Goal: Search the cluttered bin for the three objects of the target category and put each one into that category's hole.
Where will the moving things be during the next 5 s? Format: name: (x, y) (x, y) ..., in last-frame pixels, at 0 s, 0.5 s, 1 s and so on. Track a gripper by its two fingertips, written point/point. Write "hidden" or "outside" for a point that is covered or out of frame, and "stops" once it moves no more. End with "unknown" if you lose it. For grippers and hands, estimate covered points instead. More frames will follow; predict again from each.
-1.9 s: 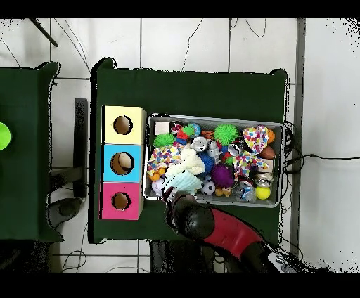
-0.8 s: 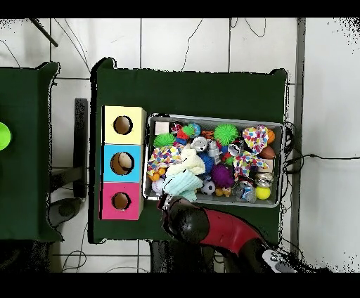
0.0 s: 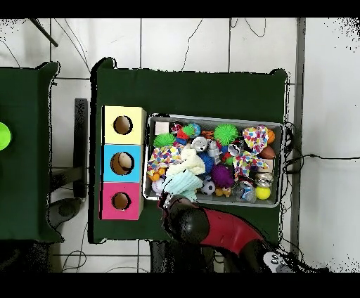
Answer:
gripper: (169, 195)/(180, 199) (170, 196)/(180, 200) (169, 195)/(180, 199) (174, 197)/(175, 198) (175, 198)/(175, 198) (176, 197)/(176, 197) (170, 195)/(181, 198) (172, 189)/(182, 192) (180, 184)/(190, 188) (194, 175)/(205, 179) (205, 173)/(216, 175)

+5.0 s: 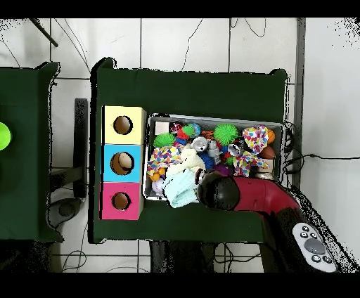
gripper: (205, 173)/(216, 175) (218, 178)/(229, 180) (231, 188)/(242, 191) (240, 192)/(251, 195) (240, 190)/(250, 193) (237, 186)/(248, 187) (235, 187)/(246, 187) (240, 189)/(251, 189) (243, 188)/(253, 188) (242, 181)/(252, 181) (239, 182)/(249, 182)

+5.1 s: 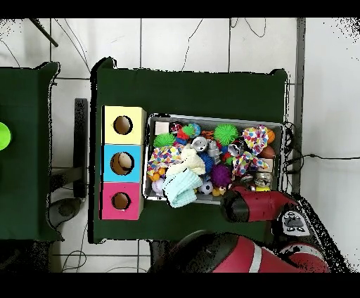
crushed clear plastic bottle: (244, 189) hidden hidden hidden (239, 188) (236, 186) (233, 183) (227, 182) (207, 177) (192, 174) hidden
gripper: (242, 180)/(247, 181) (247, 181)/(247, 181) (248, 182)/(248, 182) (247, 186)/(247, 186) (243, 181)/(243, 181) (238, 177)/(238, 177) (236, 174)/(236, 174) (232, 175)/(232, 175) (215, 167)/(215, 167) (191, 165)/(191, 165) (171, 169)/(171, 169)

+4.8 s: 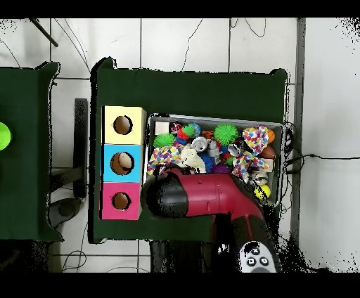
crushed clear plastic bottle: hidden hidden hidden hidden (139, 171) (143, 173) (144, 177) (143, 179) (142, 178) (139, 177) (137, 176)
gripper: (178, 167)/(178, 167) (161, 174)/(161, 174) (149, 175)/(149, 175) (141, 164)/(141, 164) (137, 155)/(137, 155) (143, 159)/(143, 159) (145, 164)/(145, 164) (145, 168)/(145, 168) (143, 167)/(143, 167) (141, 166)/(141, 166) (139, 165)/(139, 165)

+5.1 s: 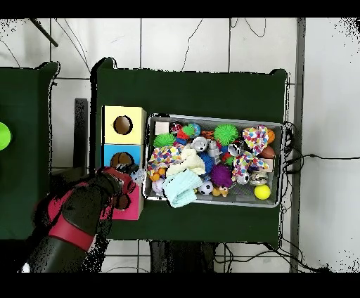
crushed clear plastic bottle: (137, 176) (135, 173) (133, 169) (133, 165) (136, 164) (134, 165) (130, 165) (125, 165) stops
gripper: (139, 164)/(139, 164) (138, 162)/(138, 162) (134, 157)/(134, 157) (135, 153)/(135, 153) (137, 154)/(137, 154) (135, 154)/(135, 154) (131, 154)/(131, 154) (123, 156)/(123, 156) (121, 157)/(121, 157) (116, 155)/(124, 159) (125, 144)/(135, 148)

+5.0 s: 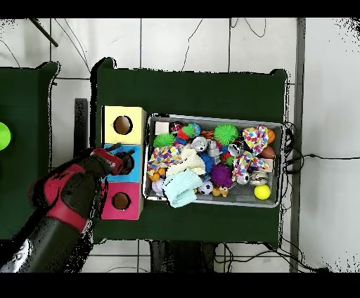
light blue towel: (182, 188) hidden (182, 188) (182, 188) (182, 188) (182, 189) hidden hidden hidden (201, 189) (205, 190)
cream towel: (187, 163) (187, 163) hidden (187, 163) (187, 163) (189, 162) (190, 160) (192, 158) (200, 159) (214, 161) (219, 160)
polka-dot cloth: (164, 157) hidden (164, 157) (164, 157) (164, 157) (164, 158) (165, 157) (166, 156) (176, 155) (195, 153) (202, 152)
green spiky ball: (165, 142) hidden (165, 142) (165, 142) (165, 142) (165, 142) (165, 142) (166, 142) (169, 143) (172, 145) (172, 145)
crushed silver can: (199, 145) (199, 145) (199, 145) (199, 145) (199, 145) (199, 145) (201, 142) (203, 139) (207, 139) (211, 137) (210, 136)
green spiky ball: (226, 134) (226, 134) (226, 134) (226, 134) (226, 134) (226, 134) (226, 134) (227, 134) (230, 134) stops
gripper: (125, 144)/(135, 148) (183, 130)/(192, 137) (202, 141)/(211, 149) (179, 146)/(188, 151) (170, 152)/(179, 157) (166, 163)/(175, 167) (168, 162)/(177, 166) (170, 161)/(177, 163) (180, 160)/(187, 163) (205, 165)/(210, 168) (207, 164)/(213, 167)

